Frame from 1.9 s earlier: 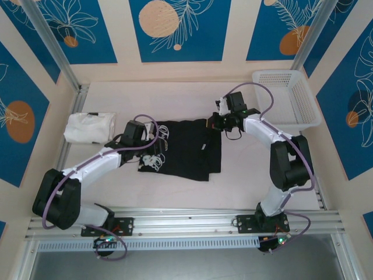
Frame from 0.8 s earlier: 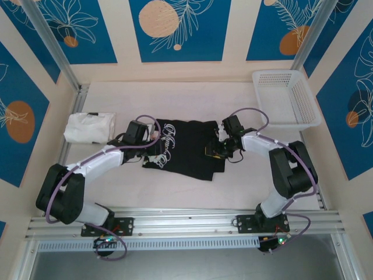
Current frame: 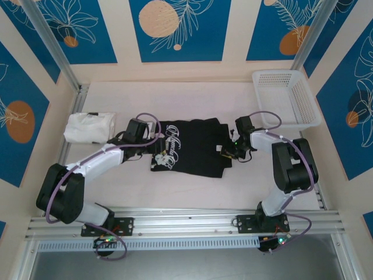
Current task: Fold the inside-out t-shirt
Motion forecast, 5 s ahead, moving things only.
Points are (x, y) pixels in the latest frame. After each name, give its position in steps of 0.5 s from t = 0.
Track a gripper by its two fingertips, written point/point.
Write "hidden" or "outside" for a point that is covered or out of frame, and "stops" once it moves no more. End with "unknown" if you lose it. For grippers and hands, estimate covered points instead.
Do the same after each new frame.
black printed t-shirt: (191, 147) (192, 147) (190, 146) (180, 154) (177, 156) (175, 158) (174, 158) (174, 158) (174, 157) (178, 143) (183, 89)
robot's left gripper: (153, 143)/(164, 141) (162, 130)/(173, 128) (164, 126)/(174, 123) (148, 170)/(159, 168) (141, 151)/(154, 147) (142, 132)/(155, 126) (148, 133)/(158, 129) (152, 132)/(156, 130) (157, 131)/(157, 131) (157, 116)/(157, 116) (157, 69)/(158, 69)
robot's right gripper: (222, 154)/(225, 155) (224, 152)/(230, 155) (220, 158)/(226, 162) (203, 130)/(208, 131) (200, 129)/(210, 130) (199, 133)/(211, 137) (194, 130)/(202, 134) (191, 129)/(198, 132) (193, 130)/(194, 130) (196, 114)/(197, 115) (206, 68)/(207, 69)

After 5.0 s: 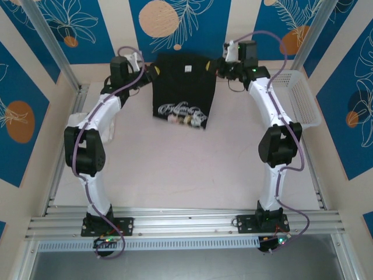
black printed t-shirt: (183, 89) (182, 116) (183, 142) (183, 137) (185, 137) (187, 137) (184, 138) (143, 130) (108, 121) (94, 118) (81, 123)
robot's left gripper: (157, 68)/(158, 68) (158, 114)/(158, 114) (162, 131)/(163, 131) (159, 125)/(162, 124) (150, 128)/(160, 123) (162, 133)/(170, 129) (170, 130)/(170, 130) (133, 111)/(134, 111) (96, 107)/(97, 107) (80, 95)/(81, 95) (58, 109)/(71, 108)
robot's right gripper: (206, 67)/(207, 68) (197, 110)/(198, 110) (199, 131)/(200, 132) (201, 129)/(204, 130) (209, 121)/(216, 124) (209, 127)/(216, 130) (210, 130)/(217, 133) (214, 131)/(221, 134) (213, 132)/(220, 134) (211, 134)/(218, 136) (211, 136)/(218, 138)

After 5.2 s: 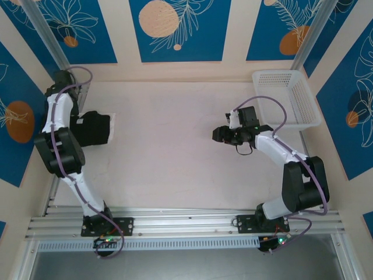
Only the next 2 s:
robot's left gripper: (50, 110)/(67, 109) (65, 114)/(83, 101) (92, 147)/(111, 138) (101, 141)/(121, 136) (105, 134)/(125, 131)
robot's right gripper: (212, 136)/(220, 138) (228, 134)/(243, 136) (240, 141)/(261, 142) (240, 134)/(261, 134) (237, 134)/(256, 134)

